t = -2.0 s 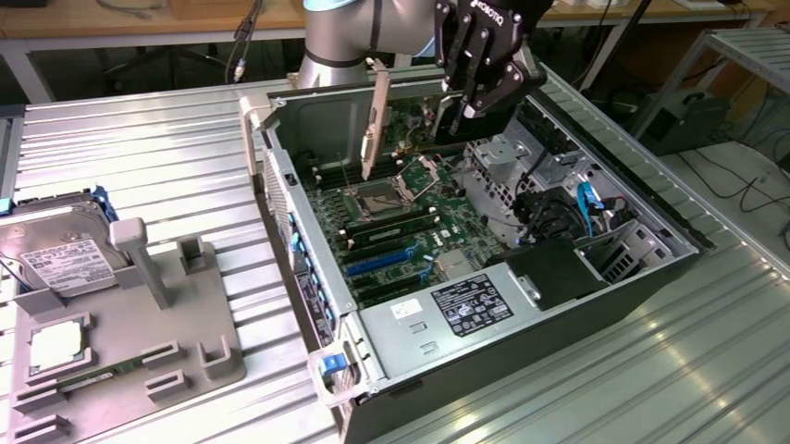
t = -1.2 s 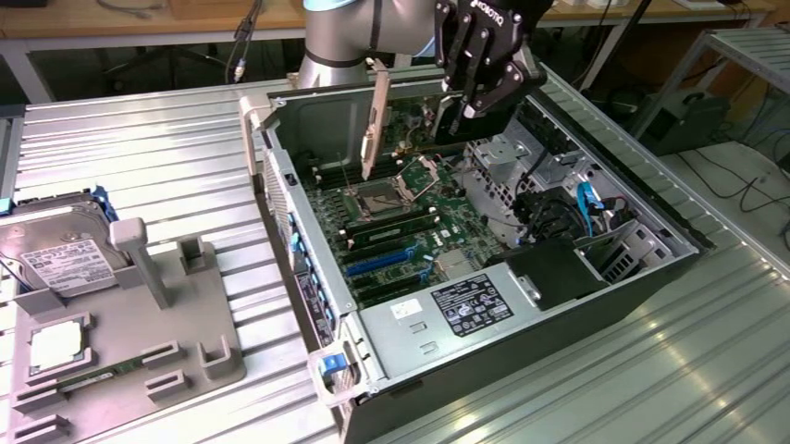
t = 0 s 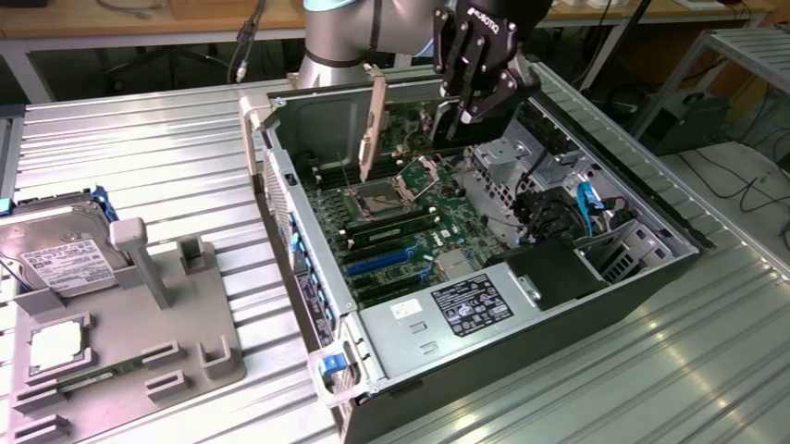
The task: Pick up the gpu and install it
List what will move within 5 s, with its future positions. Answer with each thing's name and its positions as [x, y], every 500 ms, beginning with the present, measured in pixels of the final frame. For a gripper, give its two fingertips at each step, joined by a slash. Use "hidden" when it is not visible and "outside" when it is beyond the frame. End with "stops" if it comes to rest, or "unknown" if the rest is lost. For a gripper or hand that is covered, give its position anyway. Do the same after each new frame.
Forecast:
green graphics card with black fan: [436, 125] [434, 127] [433, 129] [432, 132] [430, 136] [429, 141] [427, 148] [425, 156] [423, 164] [419, 169] [416, 173]
gripper: [446, 122]/[455, 134] [445, 121]/[453, 132] [442, 125]/[451, 136] [442, 126]/[450, 137] [440, 130]/[448, 142] [438, 135]/[446, 147] [436, 142]/[444, 153] [436, 150]/[443, 162] [434, 157]/[441, 168] [431, 162]/[438, 173] [427, 165]/[434, 177]

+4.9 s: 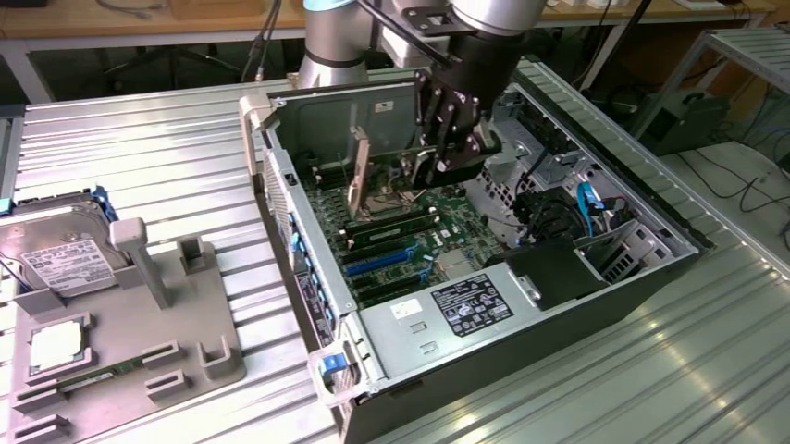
green graphics card with black fan: [416, 173] [415, 176] [412, 181] [406, 187] [401, 193] [399, 198] [397, 202] [395, 207] [394, 212] stops
gripper: [427, 165]/[434, 176] [426, 169]/[433, 180] [423, 174]/[430, 186] [416, 180]/[423, 192] [410, 184]/[417, 196] [406, 189]/[413, 200] [405, 193]/[411, 205] [401, 199]/[408, 210] [401, 203]/[407, 214] stops

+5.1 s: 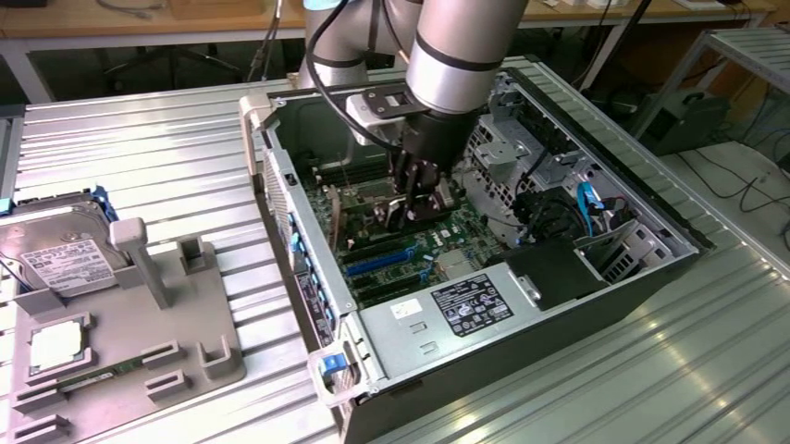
green graphics card with black fan: [393, 218] [390, 221] [388, 225] [386, 229] [385, 233] [383, 238] [381, 242] [379, 245] stops
gripper: [401, 210]/[407, 221] [398, 213]/[405, 224] [397, 216]/[403, 228] [397, 221]/[403, 232] [396, 224]/[402, 236] [393, 228]/[399, 239] [392, 231]/[397, 243] [389, 233]/[395, 244] [384, 239]/[390, 250] stops

